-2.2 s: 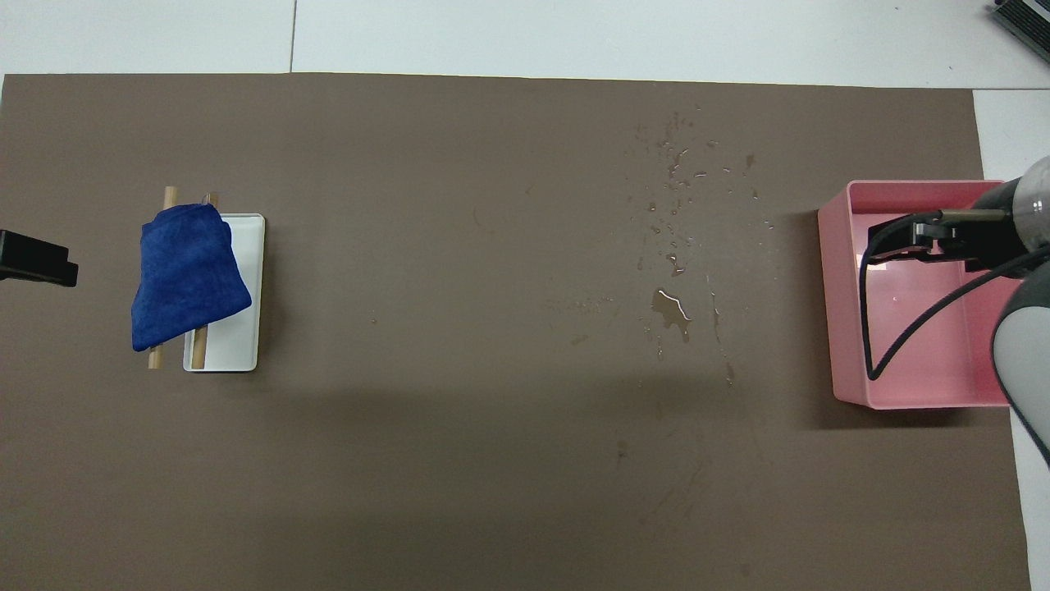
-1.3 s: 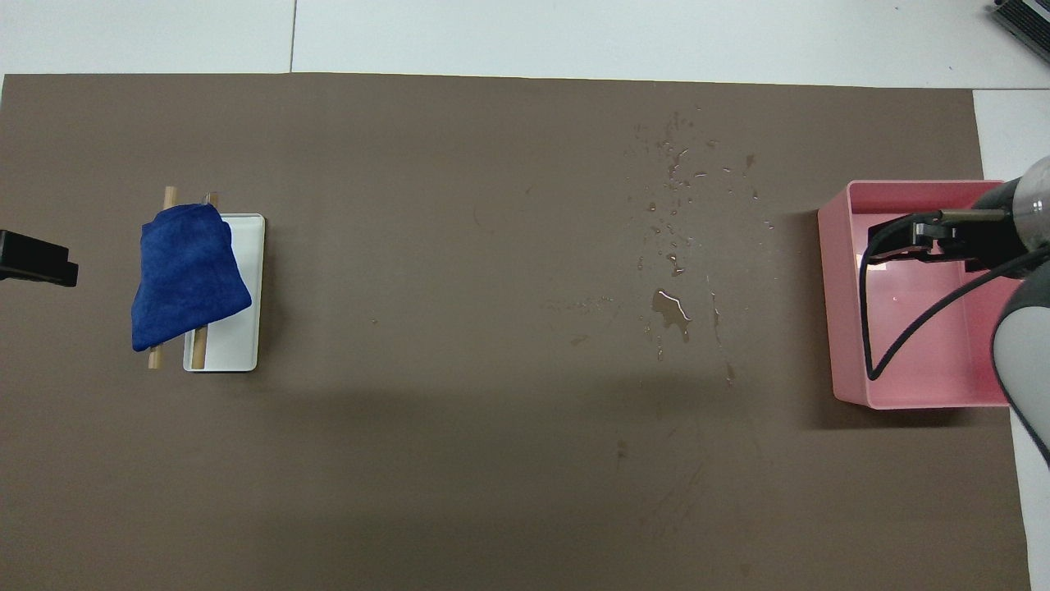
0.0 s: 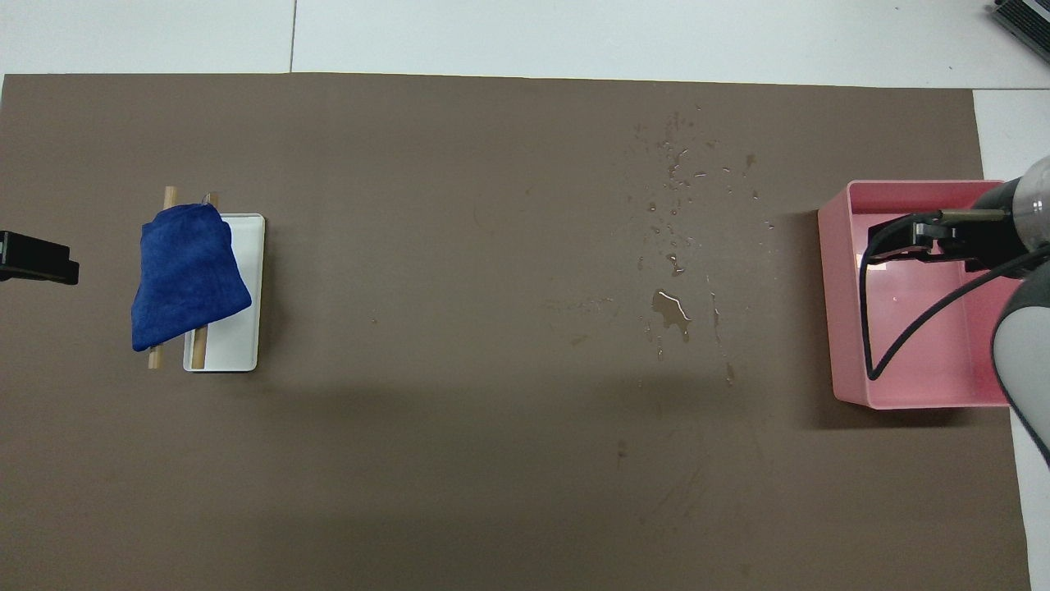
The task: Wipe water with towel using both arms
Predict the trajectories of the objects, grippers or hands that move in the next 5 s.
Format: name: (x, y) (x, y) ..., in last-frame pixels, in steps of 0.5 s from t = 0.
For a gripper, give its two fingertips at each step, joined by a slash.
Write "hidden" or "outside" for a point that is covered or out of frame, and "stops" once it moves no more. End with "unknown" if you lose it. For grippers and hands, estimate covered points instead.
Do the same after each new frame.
robot's left gripper: (66, 271)/outside (81, 278)/(3, 297) (144, 285)/(80, 305) (169, 297)/(108, 319) (170, 302)/(139, 314) (168, 303)/(146, 312) (167, 303)/(146, 312) (155, 302)/(142, 307) (148, 296)/(135, 304) (160, 293)/(148, 304) (174, 293)/(163, 306)

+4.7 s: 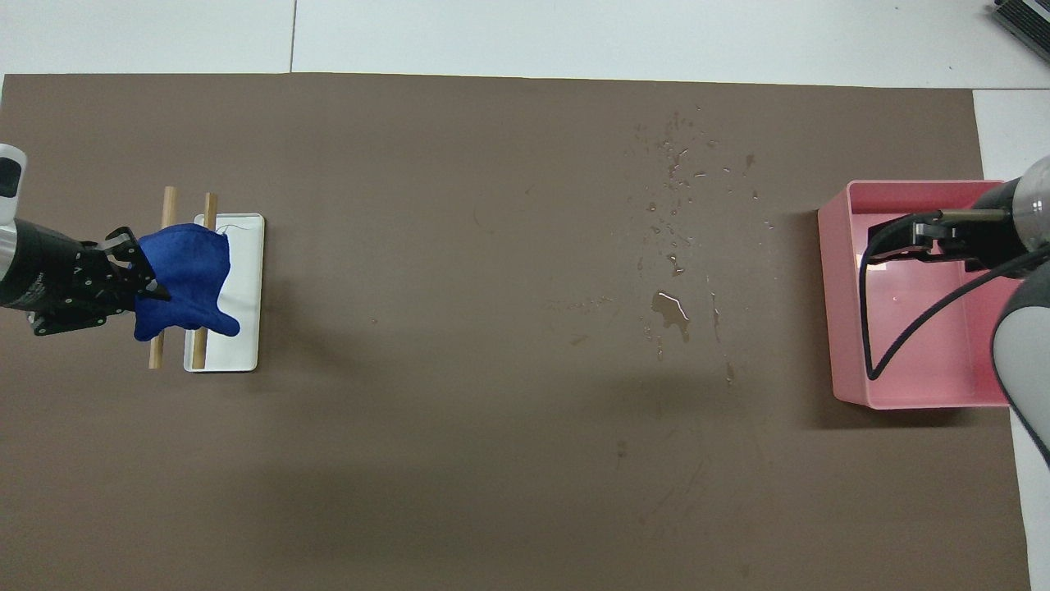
blue towel: (184, 282) (192, 285) (191, 286) (193, 286) (226, 291) (294, 305) (361, 317) (425, 315) (457, 298) (466, 284) (491, 274)
robot's left gripper: (161, 290)/(149, 302) (176, 292)/(165, 306) (167, 290)/(156, 304) (166, 291)/(156, 305) (200, 285)/(194, 302) (289, 297)/(285, 314) (351, 297)/(351, 315) (419, 295)/(422, 312) (449, 280)/(454, 298) (447, 250)/(454, 268) (458, 250)/(467, 271)
robot's right gripper: (965, 262)/(874, 256) (965, 262)/(874, 256) (965, 262)/(874, 256) (965, 262)/(874, 256) (965, 262)/(874, 256) (923, 276)/(841, 253) (769, 286)/(726, 213) (584, 287)/(568, 201) (517, 317)/(502, 236) (490, 308)/(482, 268) (504, 272)/(503, 265)

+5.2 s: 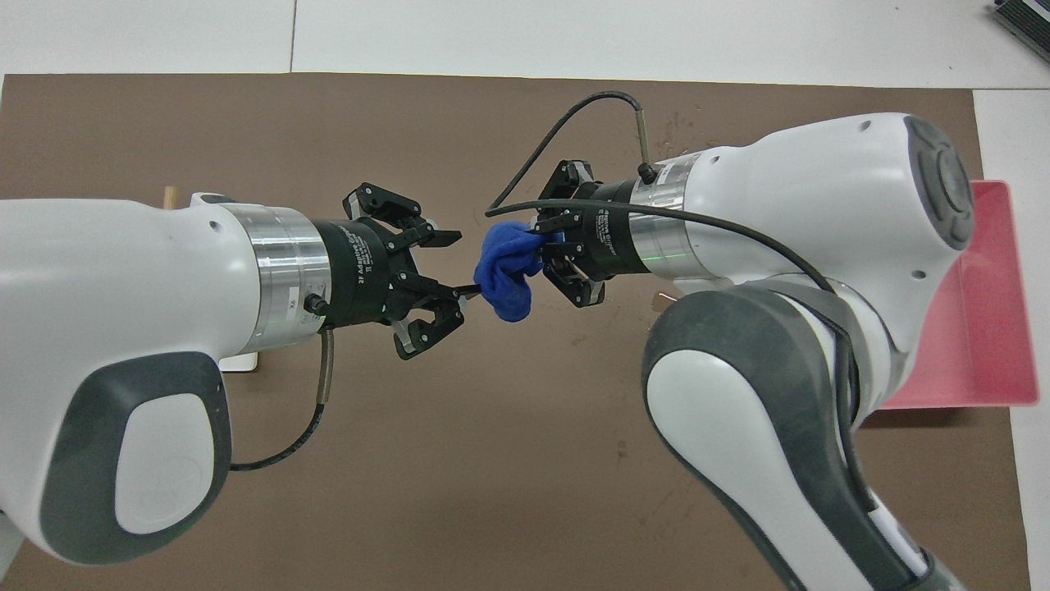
blue towel: (509, 269) (571, 194) (657, 151) (684, 150) (669, 176) (660, 214) (662, 271) (665, 351) (667, 389) (671, 420) (687, 375)
robot's left gripper: (450, 236)/(470, 285) (397, 225)/(425, 312) (257, 215)/(250, 304) (144, 250)/(98, 324) (99, 313)/(15, 357) (88, 301)/(2, 338) (64, 303)/outside (98, 298)/(7, 300) (116, 287)/(27, 287) (122, 290)/(33, 289) (102, 285)/(12, 287)
robot's right gripper: (523, 247)/(522, 240) (591, 177)/(590, 170) (680, 128)/(678, 123) (707, 126)/(705, 122) (679, 186)/(677, 182) (669, 251)/(666, 248) (677, 312)/(673, 310) (682, 383)/(678, 381) (683, 422)/(678, 421) (702, 445)/(697, 444) (717, 379)/(712, 378)

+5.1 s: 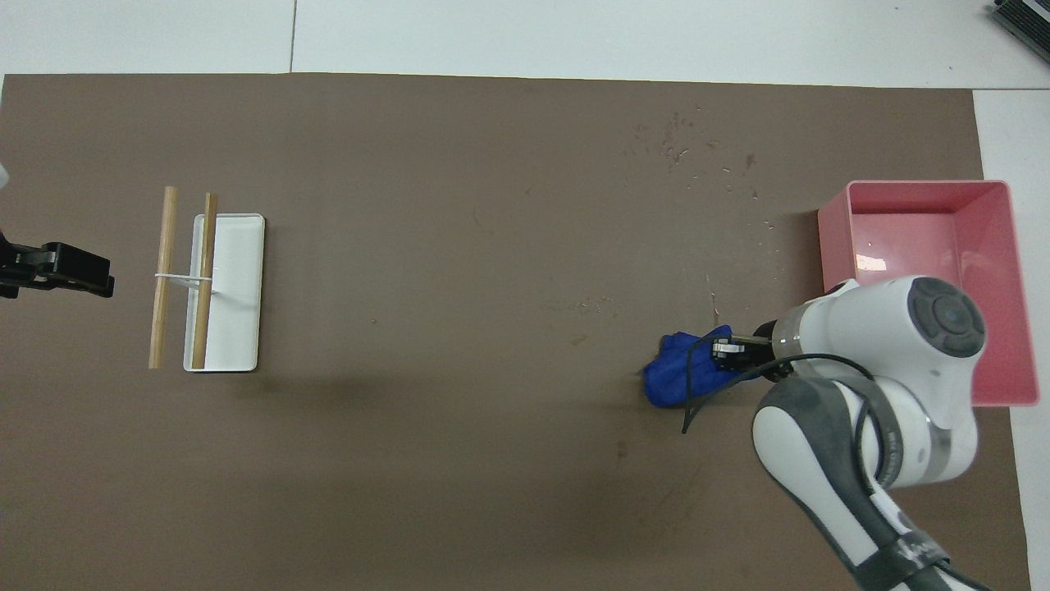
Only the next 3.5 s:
blue towel: (689, 368) (821, 292) (915, 274) (913, 299) (907, 319) (907, 336) stops
robot's left gripper: (102, 285)/(12, 287) (108, 283)/(18, 287) (110, 281)/(20, 284) (118, 271)/(28, 273) (123, 271)/(32, 273) (132, 270)/(42, 271) stops
robot's right gripper: (723, 367)/(718, 366) (847, 286)/(842, 284) (949, 256)/(944, 254) (926, 293)/(922, 291) (934, 308)/(900, 300) (1006, 266)/(931, 263) (965, 254)/(877, 248) (1007, 272)/(911, 264)

